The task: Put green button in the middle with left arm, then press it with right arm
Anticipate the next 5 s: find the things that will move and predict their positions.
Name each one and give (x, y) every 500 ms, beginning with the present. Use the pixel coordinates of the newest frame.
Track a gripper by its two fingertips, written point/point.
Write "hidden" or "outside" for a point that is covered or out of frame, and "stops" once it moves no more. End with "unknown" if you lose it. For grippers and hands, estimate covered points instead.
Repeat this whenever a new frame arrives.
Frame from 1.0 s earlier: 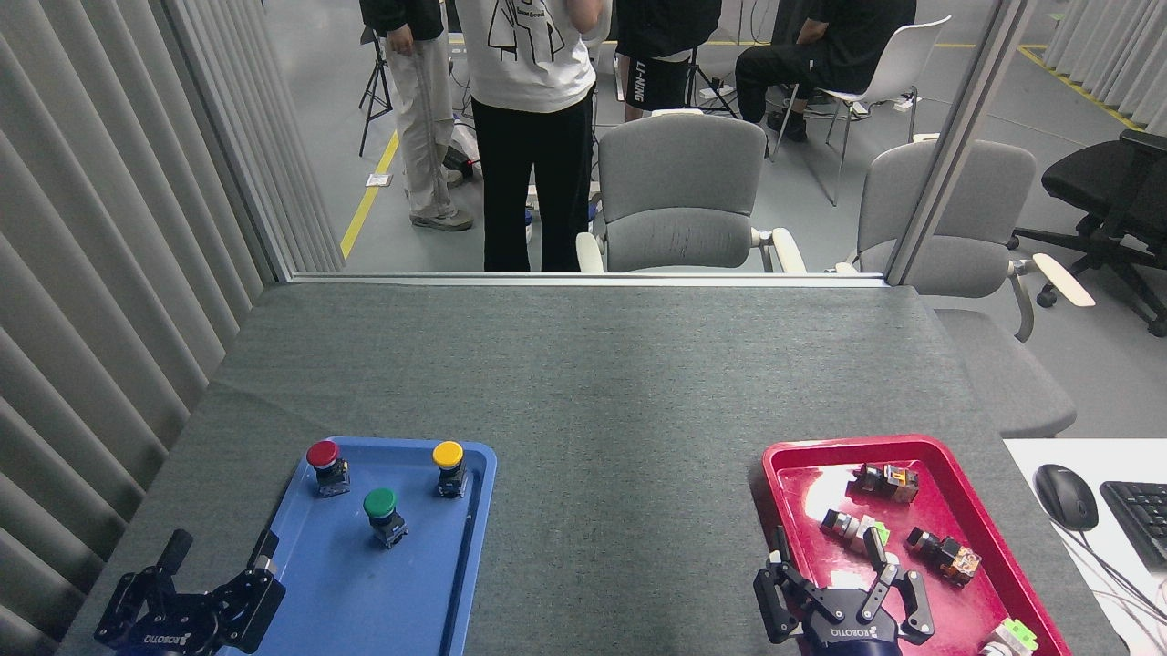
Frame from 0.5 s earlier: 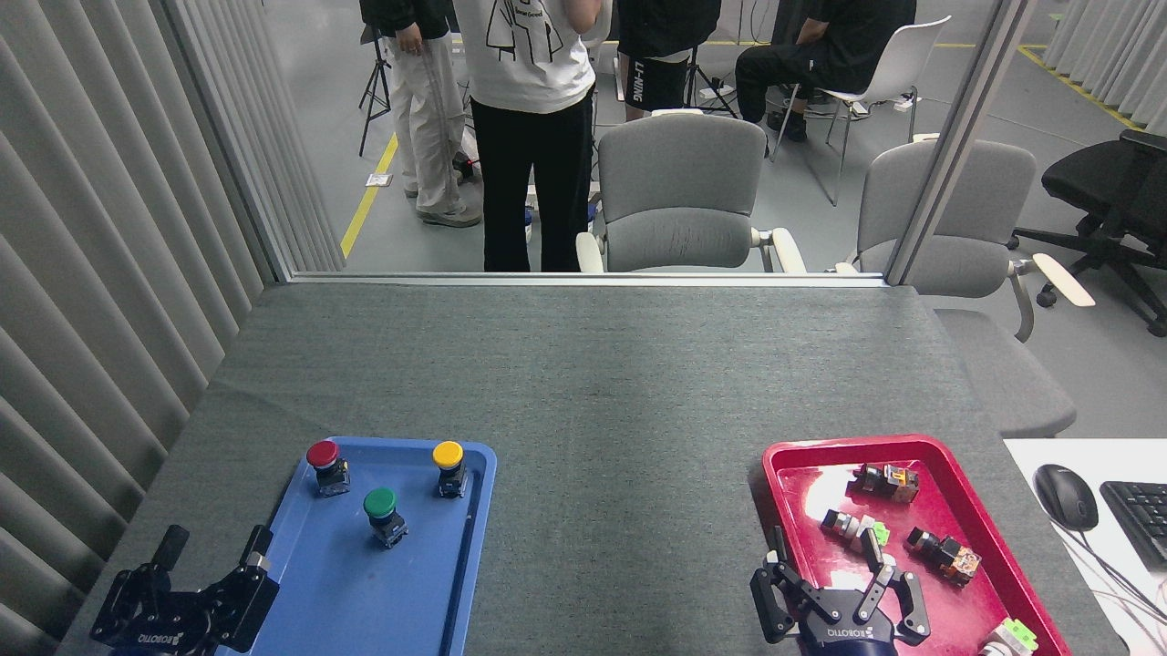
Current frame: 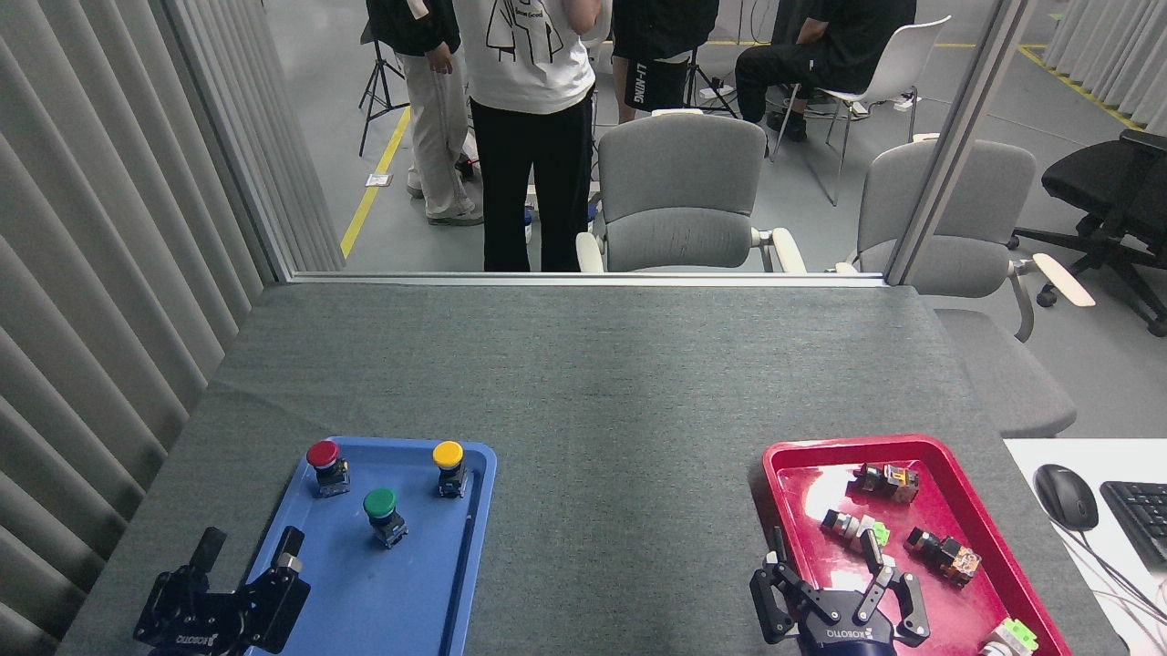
green push button: (385, 516) (385, 516) (385, 516) (385, 516) (386, 516) (389, 516) (439, 521) (575, 532) (599, 530) stops
robot's left gripper: (222, 523)/(293, 522) (304, 552)/(376, 549) (359, 536)/(431, 535) (358, 522)/(428, 518) (363, 516)/(431, 508) (393, 507)/(393, 507) (415, 482)/(415, 482) (623, 529)/(623, 529) (606, 520)/(606, 520) (578, 505)/(638, 537) (491, 500)/(558, 526)
robot's right gripper: (861, 529)/(777, 528) (863, 529)/(779, 527) (861, 530)/(777, 527) (859, 529)/(775, 527) (860, 529)/(775, 527) (859, 530)/(775, 528) (858, 530)/(774, 529) (859, 528)/(775, 527) (863, 530)/(778, 529) (856, 523)/(773, 522) (822, 508)/(756, 510)

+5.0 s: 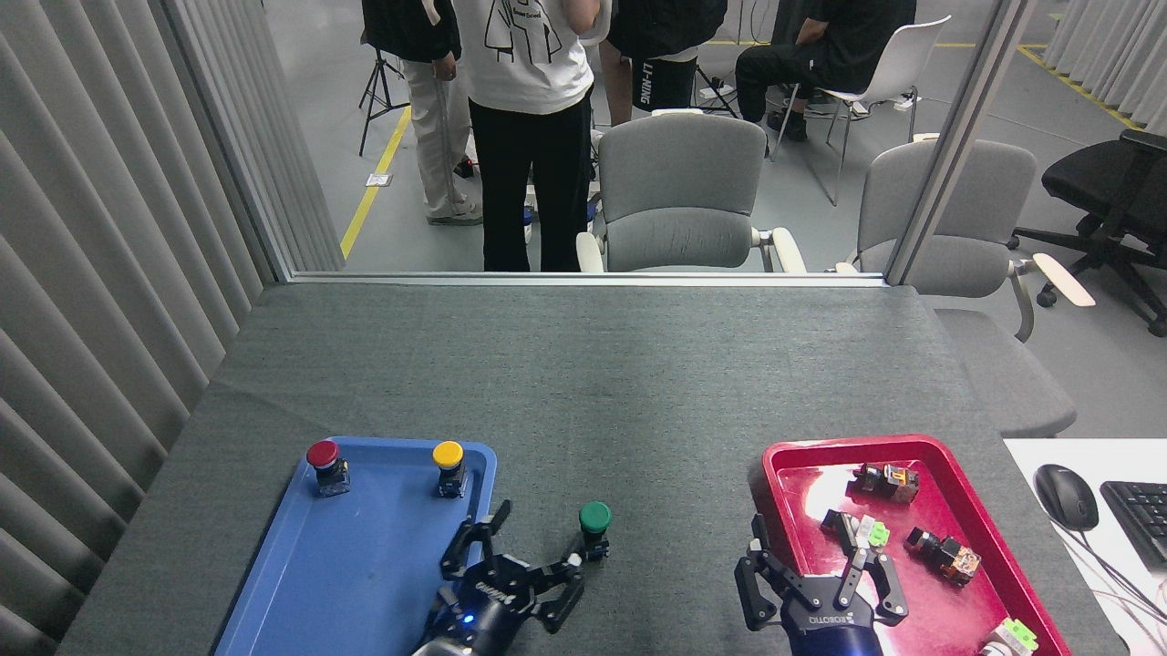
robot's left gripper: (510, 500)/(576, 527) (309, 533)/(386, 544) (262, 576)/(342, 582) (235, 590)/(315, 592) (230, 592)/(310, 592) (234, 588)/(314, 587) (241, 585)/(319, 585) (238, 577)/(318, 576) stops
robot's right gripper: (830, 510)/(762, 512) (713, 468)/(660, 478) (604, 467)/(593, 470) (582, 484)/(578, 485) (577, 505)/(572, 507) (582, 502)/(576, 504) (598, 425)/(583, 428) (729, 452)/(653, 455) (823, 524)/(744, 522) (842, 541)/(761, 537) (840, 541)/(759, 539)

